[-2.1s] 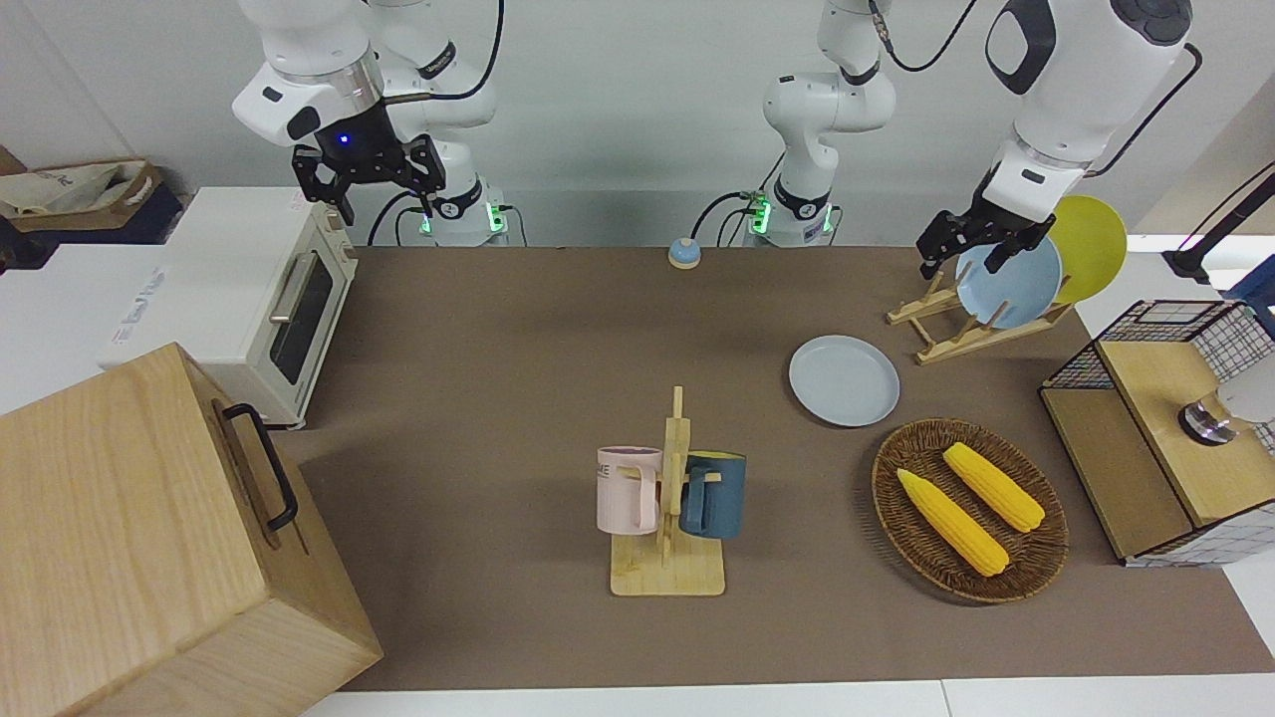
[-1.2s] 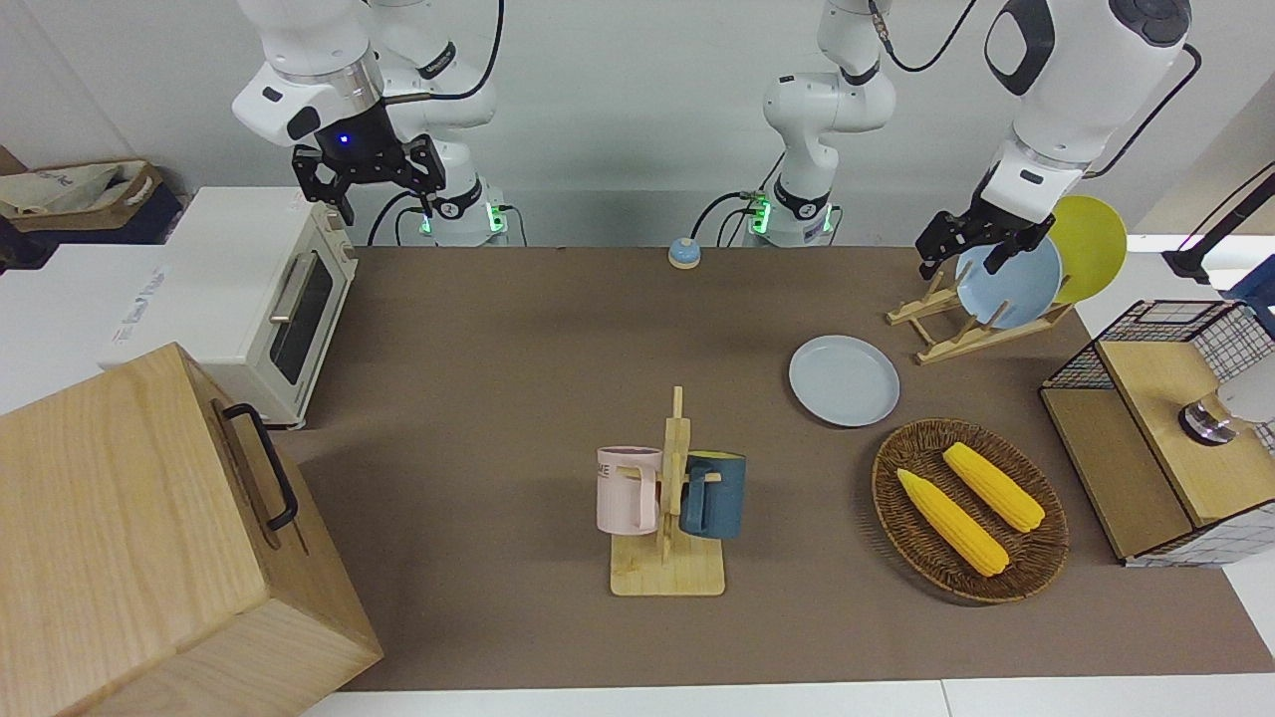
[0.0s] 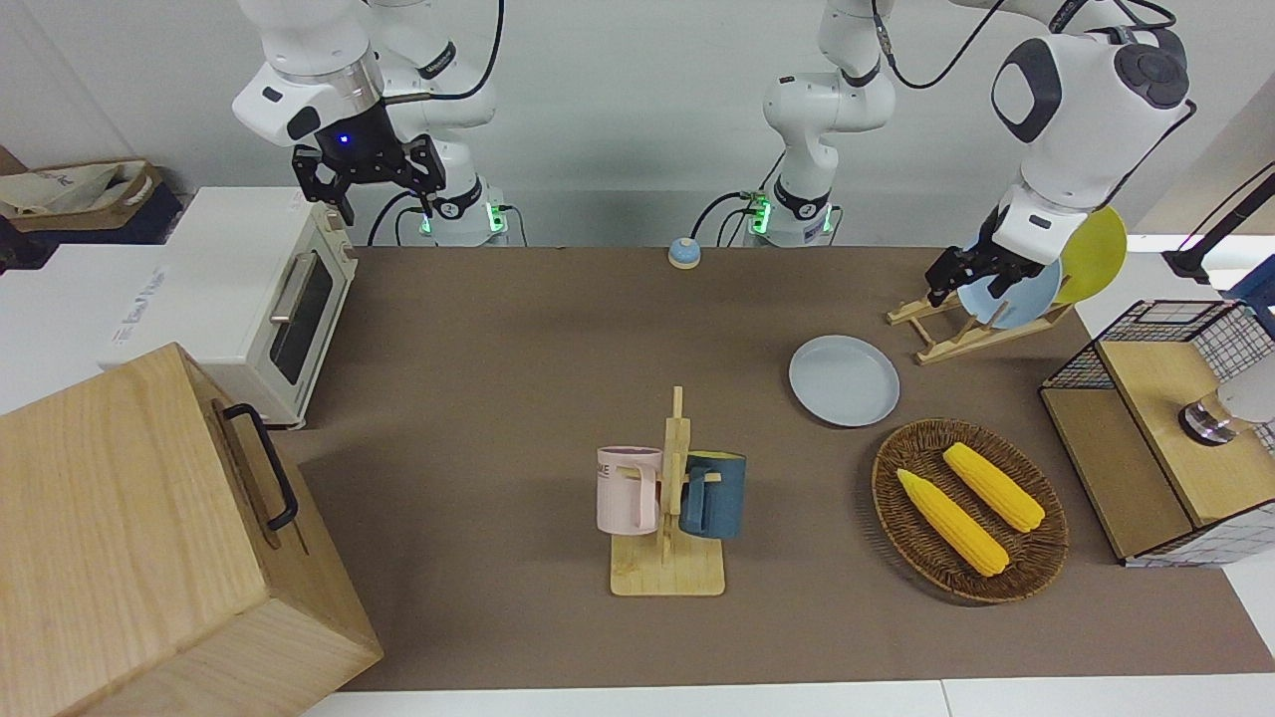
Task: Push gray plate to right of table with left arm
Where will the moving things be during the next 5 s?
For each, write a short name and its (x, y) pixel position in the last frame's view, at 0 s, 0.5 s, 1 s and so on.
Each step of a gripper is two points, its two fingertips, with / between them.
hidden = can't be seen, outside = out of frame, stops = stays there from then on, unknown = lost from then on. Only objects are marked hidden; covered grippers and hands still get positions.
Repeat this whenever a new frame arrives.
robot's left gripper: (936, 301)/(991, 292) (943, 309)/(997, 299) (926, 340)/(977, 330) (891, 354)/(938, 345) (864, 357)/(910, 350) (862, 360)/(906, 352) (867, 366)/(894, 361) (879, 366)/(883, 365) stops

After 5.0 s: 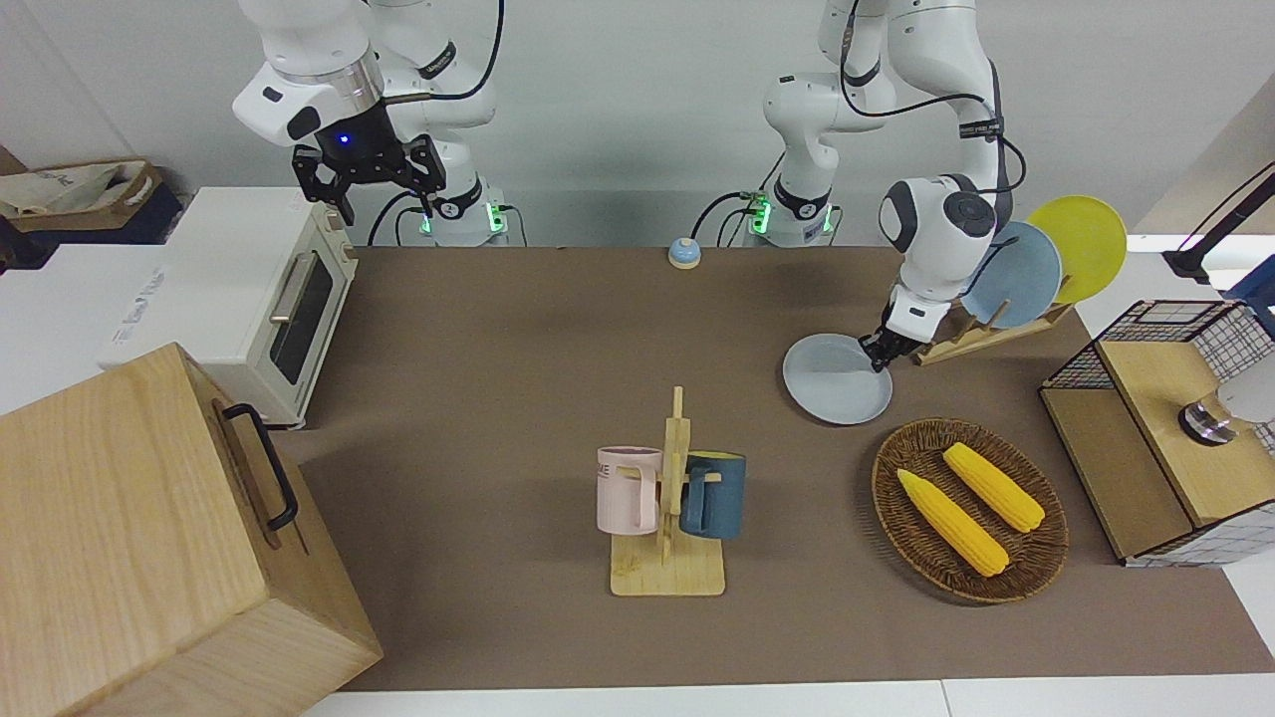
gray plate: (837, 378) (803, 384) (763, 385) (719, 381) (679, 374) (642, 370) (622, 367) (610, 366) stops
robot's left gripper: (877, 368)/(879, 368) (843, 373)/(845, 373) (800, 370)/(801, 369) (761, 366)/(763, 365) (717, 357)/(718, 356) (680, 350)/(681, 350) (647, 346)/(648, 345) (635, 349)/(652, 339) (625, 349)/(665, 327) (639, 339)/(682, 317) (715, 302)/(764, 283)

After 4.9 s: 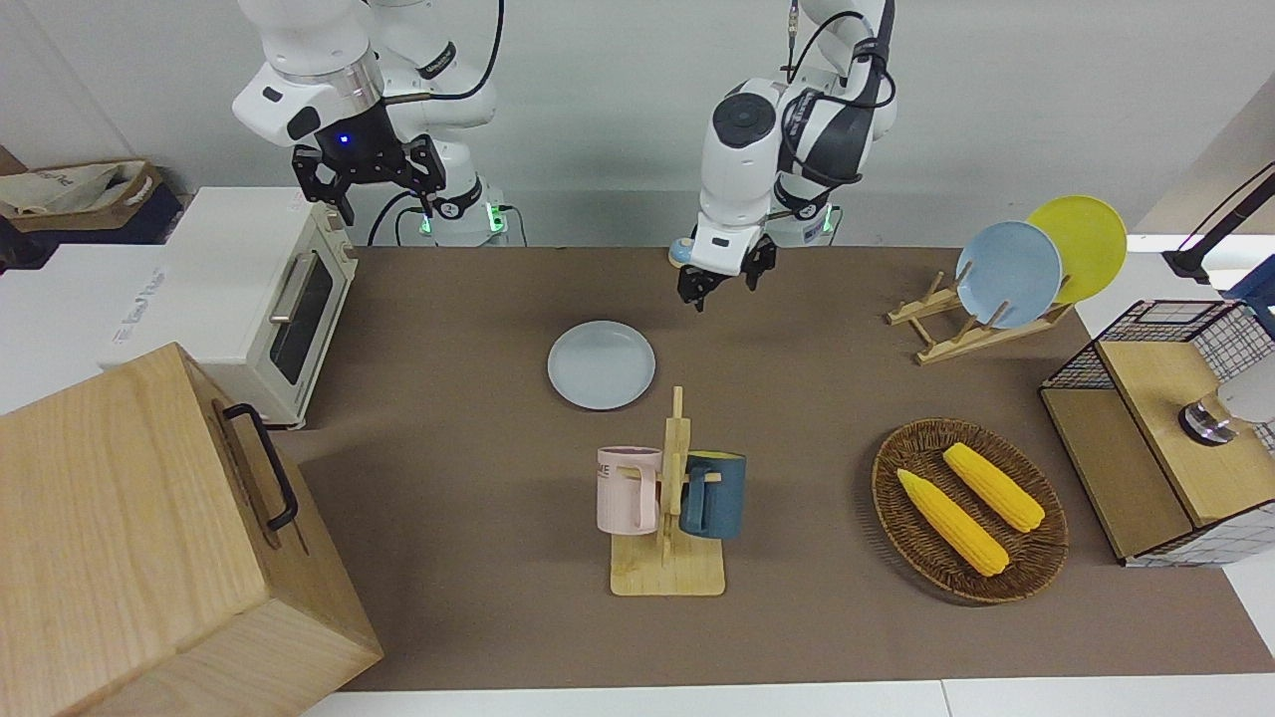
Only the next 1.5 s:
robot's left gripper: (702, 308)/(750, 288) (797, 280)/(851, 264) (867, 253)/(926, 243) (891, 246)/(950, 240)

